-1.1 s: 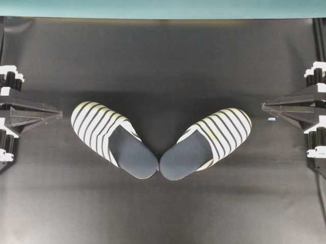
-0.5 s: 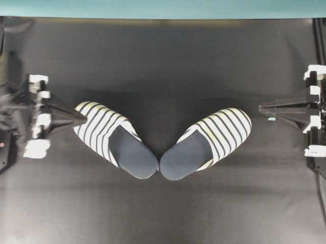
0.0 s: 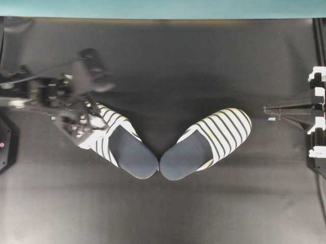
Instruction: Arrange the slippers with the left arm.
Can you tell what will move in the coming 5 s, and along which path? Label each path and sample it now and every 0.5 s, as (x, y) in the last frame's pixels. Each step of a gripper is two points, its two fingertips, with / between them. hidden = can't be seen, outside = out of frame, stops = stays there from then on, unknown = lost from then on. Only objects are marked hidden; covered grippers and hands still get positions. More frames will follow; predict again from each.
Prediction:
striped slipper: (114, 139) (113, 139) (113, 138) (114, 138) (121, 135) (133, 131) (139, 132) (139, 134) stops
left gripper: (94, 109)/(96, 130) (98, 111)/(110, 128) (103, 117)/(108, 124) (104, 117)/(107, 123) (113, 112)/(115, 118) (126, 108)/(127, 114) (133, 110)/(133, 116) (135, 109)/(135, 121) (146, 104)/(143, 134) (184, 118)/(169, 146) (206, 125)/(191, 148)

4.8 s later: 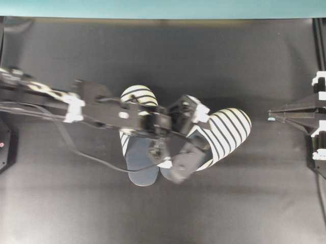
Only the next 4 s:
striped slipper: (207, 143) (207, 144) (208, 143) (200, 134) (182, 120) (184, 118) (182, 127) (182, 133) (182, 133)
left gripper: (205, 124)/(186, 151) (208, 127)/(196, 145) (210, 126)/(204, 135) (198, 112)/(197, 118) (178, 100)/(179, 106) (179, 98)/(180, 104) (179, 106)/(180, 114) (180, 107)/(181, 126) (181, 104)/(180, 135)

